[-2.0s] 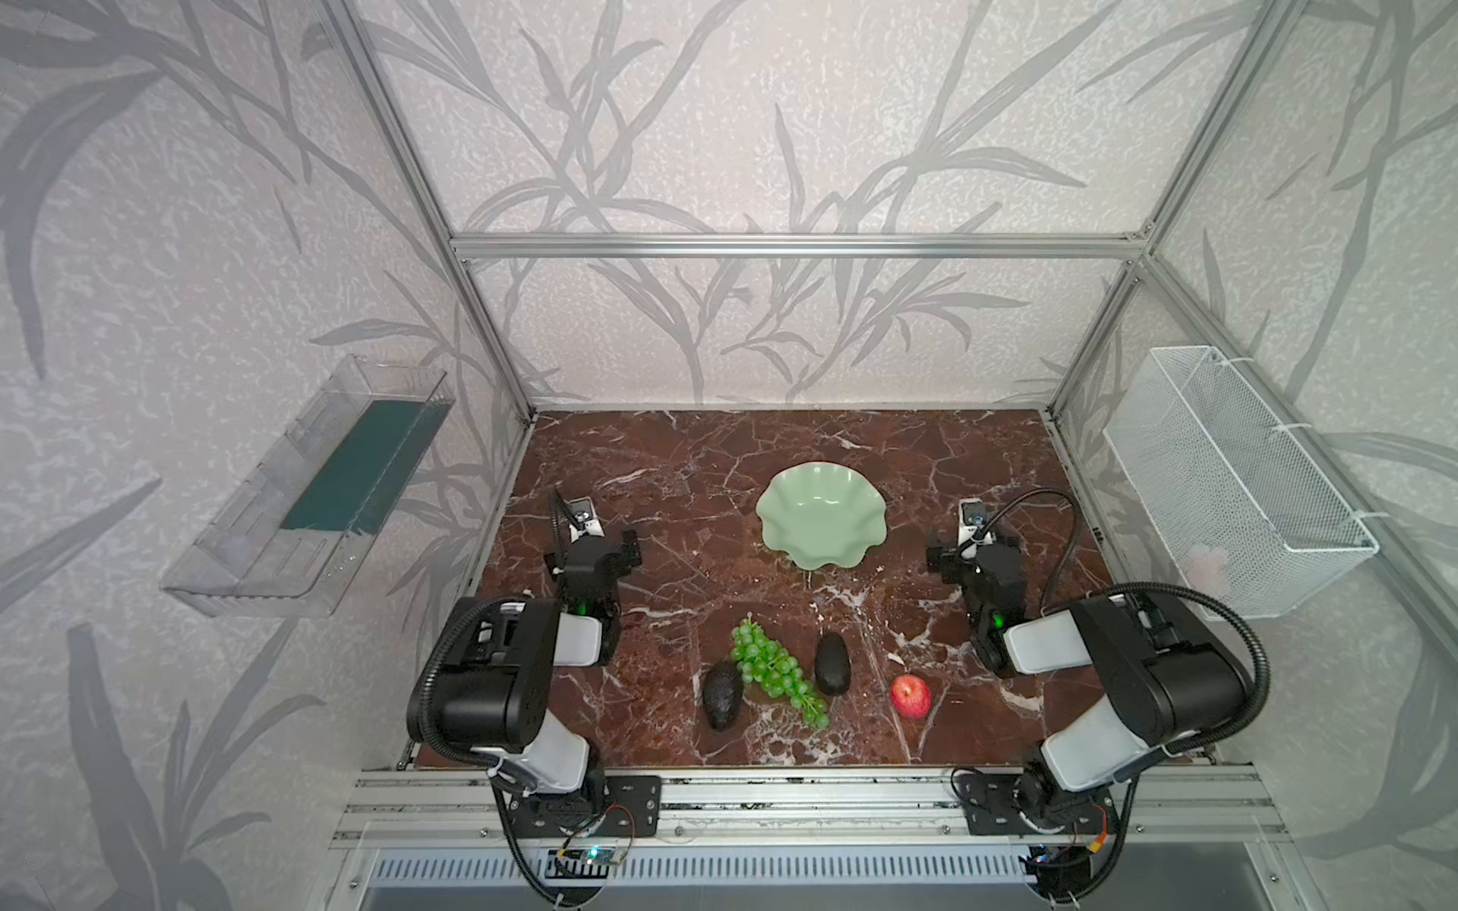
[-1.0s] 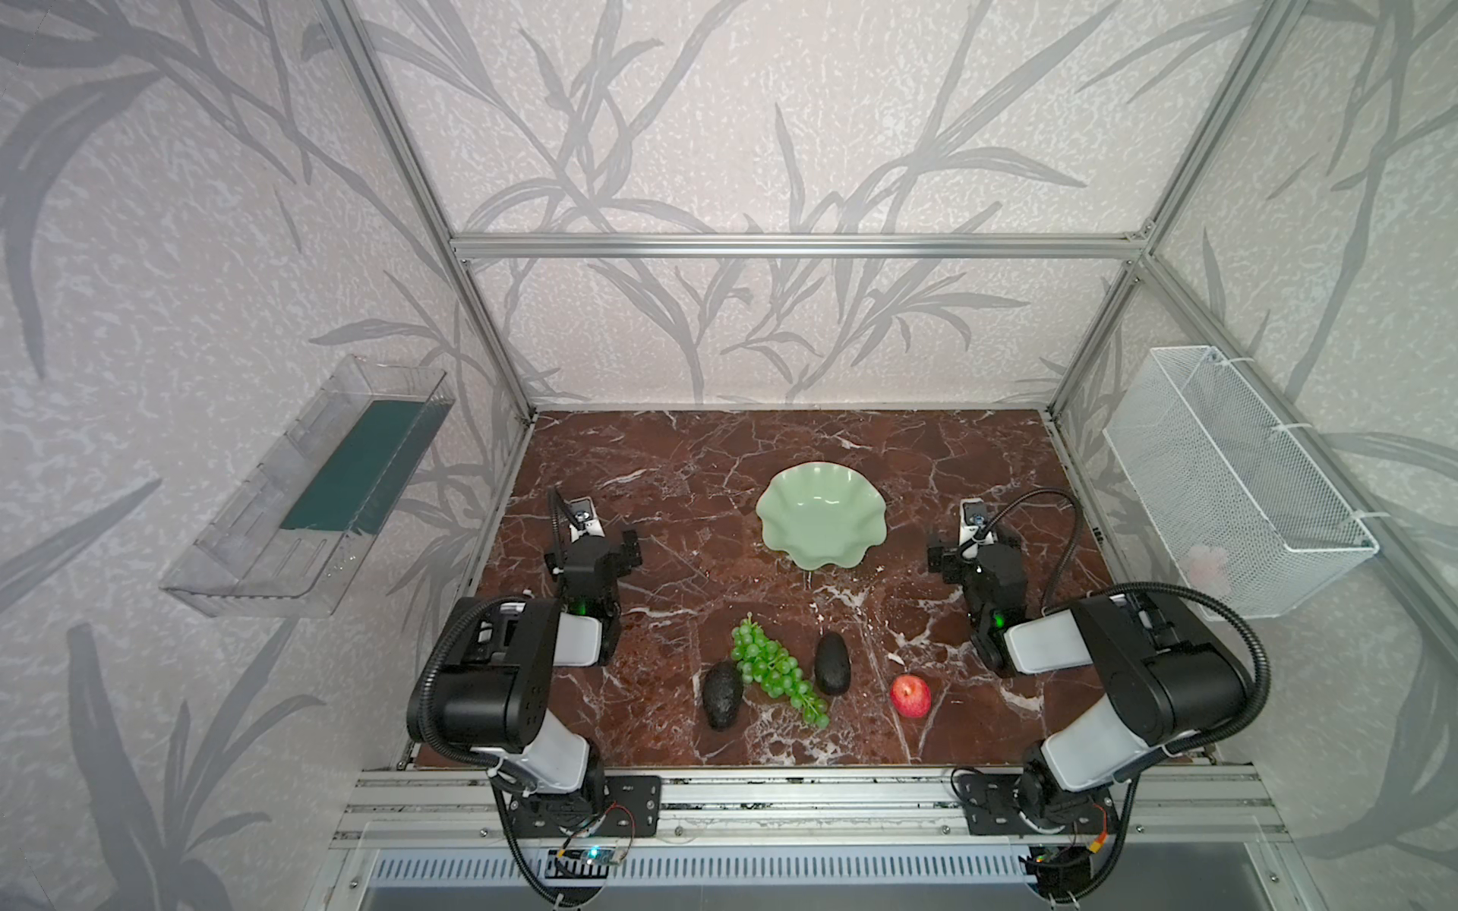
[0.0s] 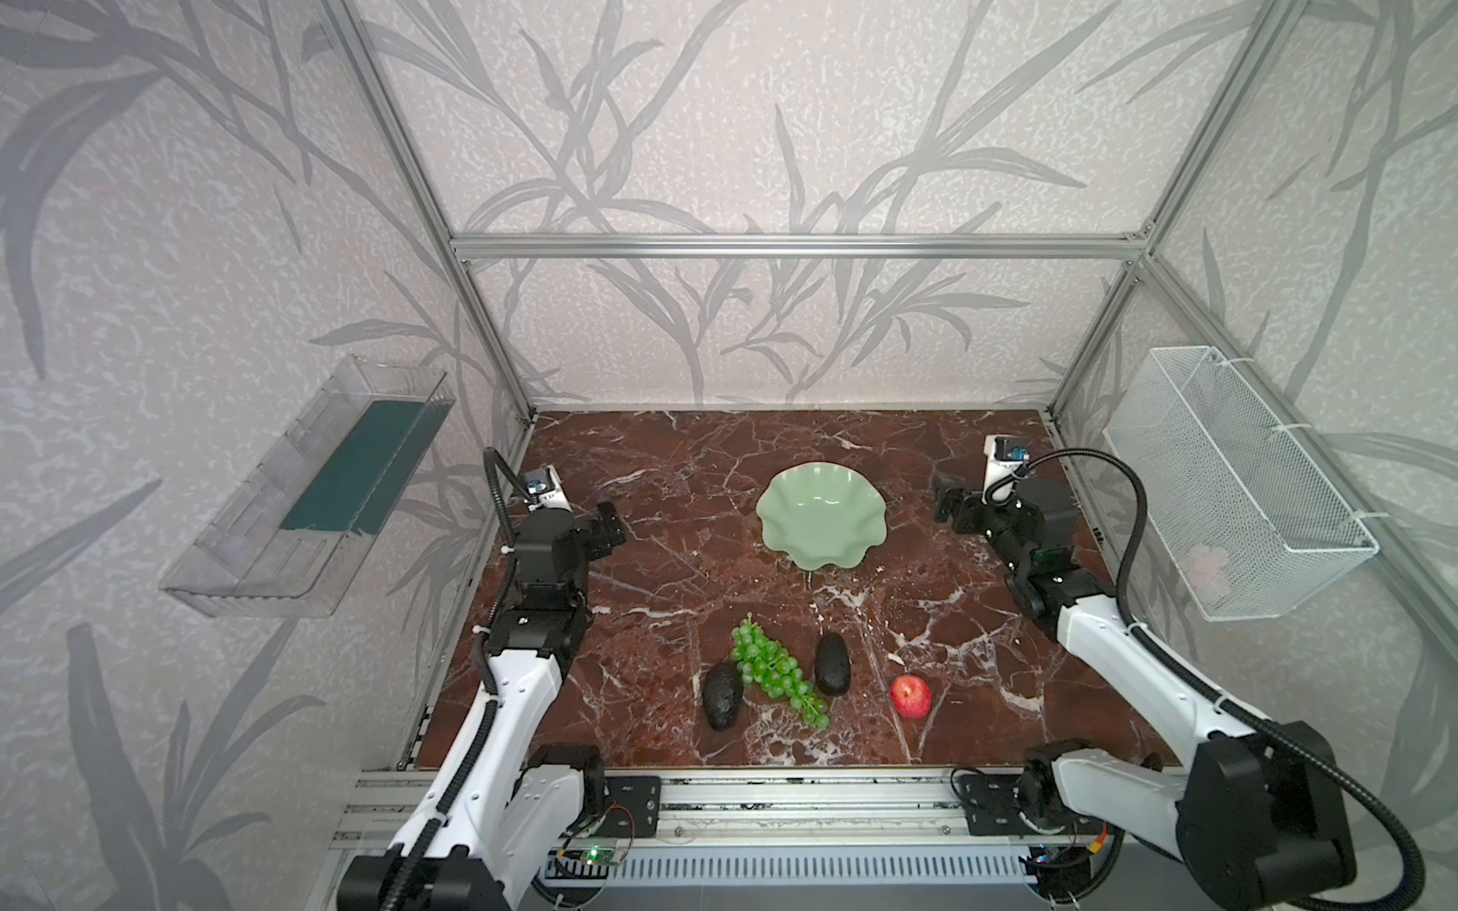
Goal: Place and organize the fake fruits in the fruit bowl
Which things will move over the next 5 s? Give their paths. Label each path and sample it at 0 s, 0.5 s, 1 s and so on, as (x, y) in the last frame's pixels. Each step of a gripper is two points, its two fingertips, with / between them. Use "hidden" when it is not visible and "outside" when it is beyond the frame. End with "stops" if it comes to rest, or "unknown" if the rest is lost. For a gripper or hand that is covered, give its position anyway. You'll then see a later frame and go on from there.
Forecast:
red apple: (911, 697) (911, 697) hidden hidden hidden hidden hidden hidden hidden (802, 510) (802, 510)
left gripper: (542, 515)/(611, 506) (542, 515)/(610, 505) (542, 512)/(608, 503) (542, 512)/(608, 503) (542, 512)/(611, 503) (542, 512)/(611, 503) (542, 512)/(611, 503) (542, 513)/(610, 504) (553, 529)/(613, 520) (619, 593)/(651, 577) (704, 668)/(713, 625)
right gripper: (941, 494)/(1009, 494) (899, 651)/(906, 612) (889, 707)/(898, 663) (891, 717)/(897, 672) (891, 704)/(895, 672) (848, 567)/(852, 533) (804, 528)/(811, 496) (799, 532)/(807, 496) (802, 536)/(813, 490) (838, 542)/(836, 506) (871, 579)/(864, 543)

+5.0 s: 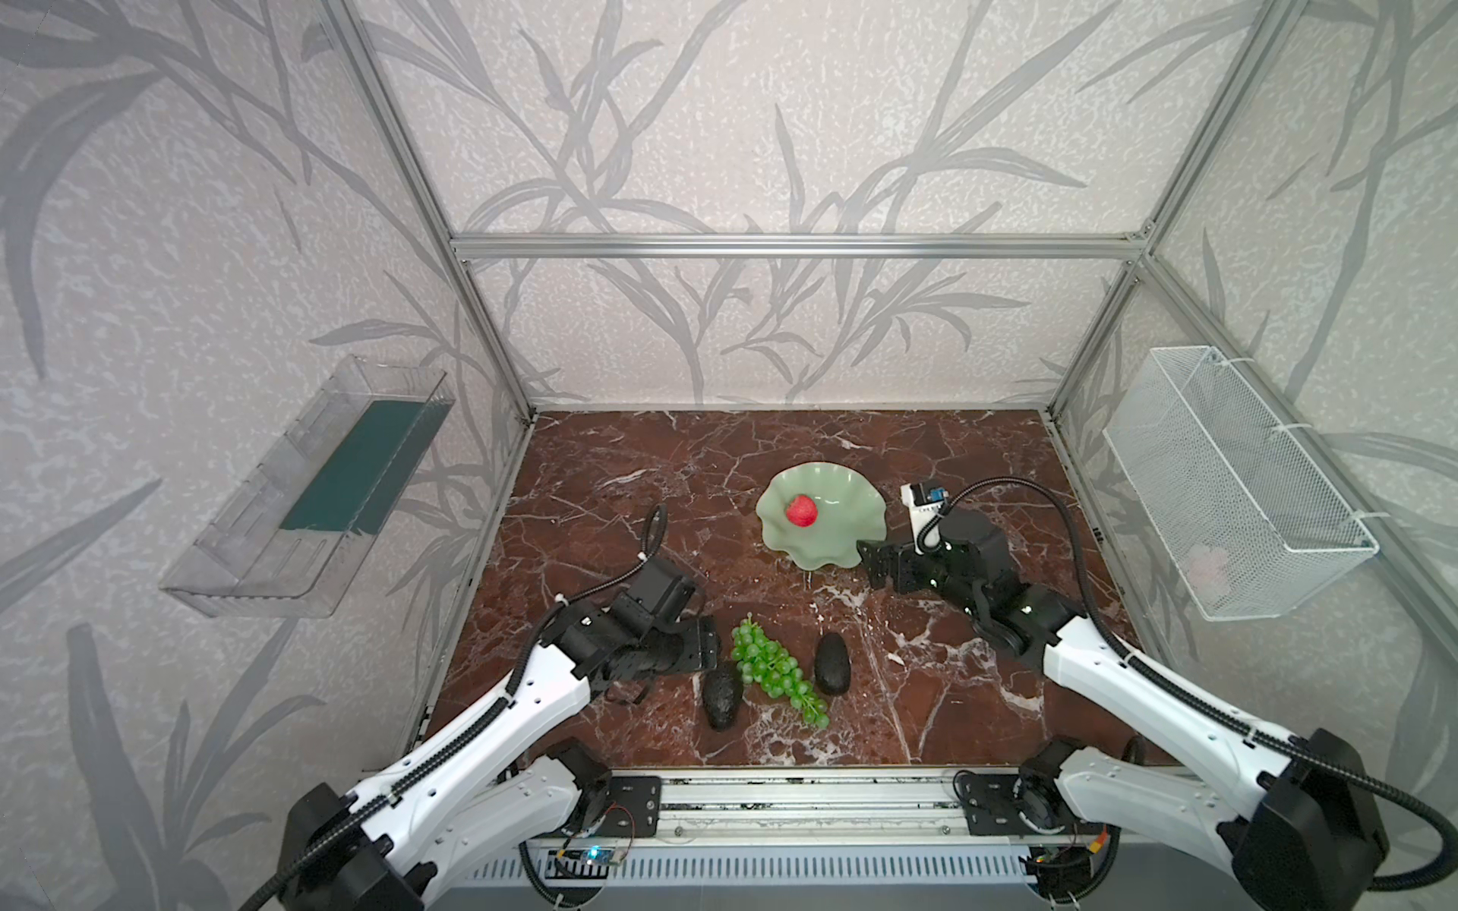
dark avocado: (722, 695) (722, 695) (718, 687) (709, 673) (751, 566) (820, 507) (833, 508) stops
left gripper: (702, 665)/(711, 622) (731, 708)/(745, 665) (725, 702)/(737, 663) (714, 691)/(727, 652) (747, 584)/(767, 549) (811, 523)/(838, 497) (822, 521)/(851, 501) (819, 523)/(852, 505) (816, 517)/(860, 499) (737, 485)/(780, 473) (612, 496)/(676, 485)
right gripper: (870, 578)/(863, 542) (879, 590)/(872, 553) (879, 591)/(873, 554) (879, 592)/(875, 556) (892, 596)/(888, 558) (904, 605)/(899, 566) (904, 610)/(898, 569) (904, 611)/(897, 570) (902, 615)/(895, 574) (840, 673)/(839, 630) (827, 691)/(823, 646)

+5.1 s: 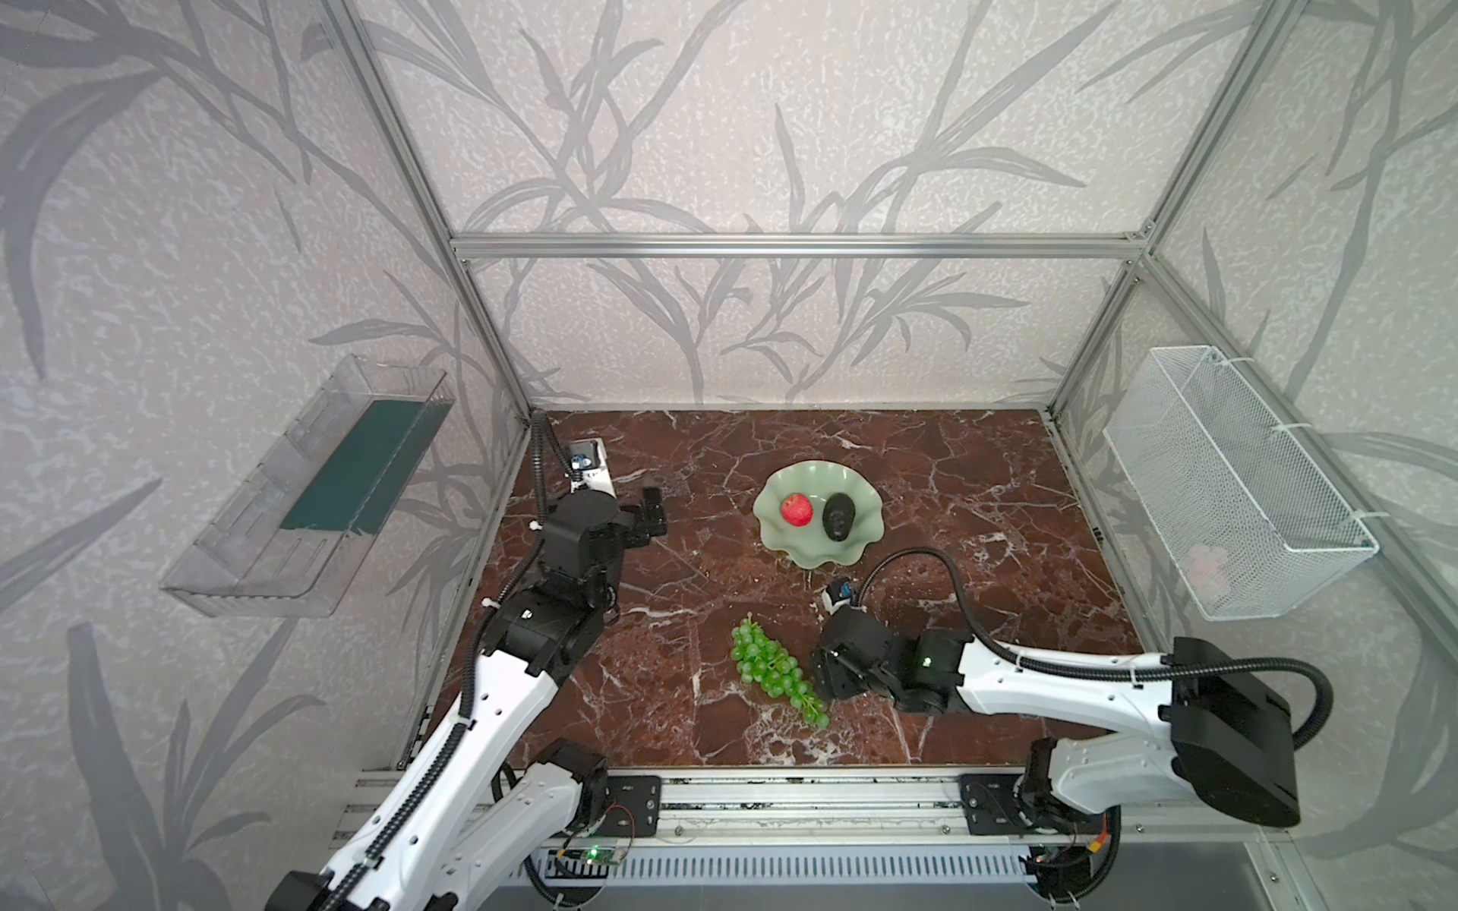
dark avocado: (831, 663) (831, 663) (842, 652) (851, 565) (814, 541) stops
right gripper: (827, 692)/(822, 647) (825, 686)/(825, 647) (837, 675)/(835, 636) (845, 585)/(846, 547) (809, 562)/(817, 525) (796, 559)/(809, 518) (802, 601)/(807, 557) (813, 689)/(796, 655) (785, 696)/(761, 663) (781, 695)/(756, 666) (787, 685)/(766, 658)

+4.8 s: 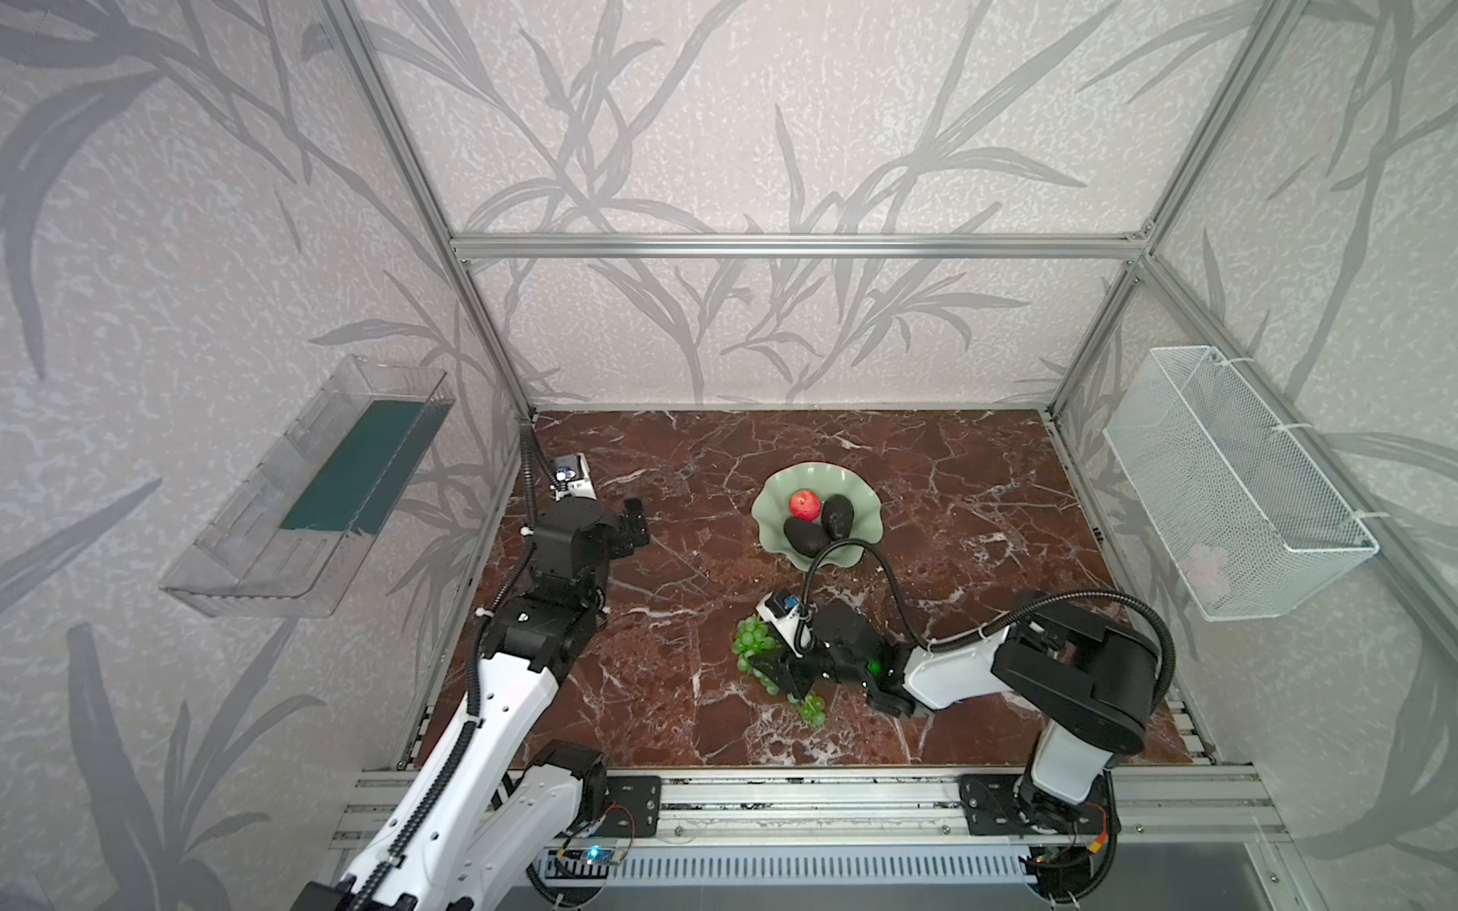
bunch of green grapes: (777, 670) (774, 667) (774, 667) (777, 667) (774, 662) (788, 613) (814, 535) (823, 506) stops
right gripper: (784, 688)/(763, 663) (793, 679)/(772, 649) (777, 690)/(752, 660) (779, 708)/(754, 679) (786, 695)/(765, 669) (800, 645)/(783, 619) (821, 570)/(805, 541) (832, 538)/(816, 507) (837, 535)/(821, 501) (861, 536)/(862, 508) (945, 548)/(1017, 554)

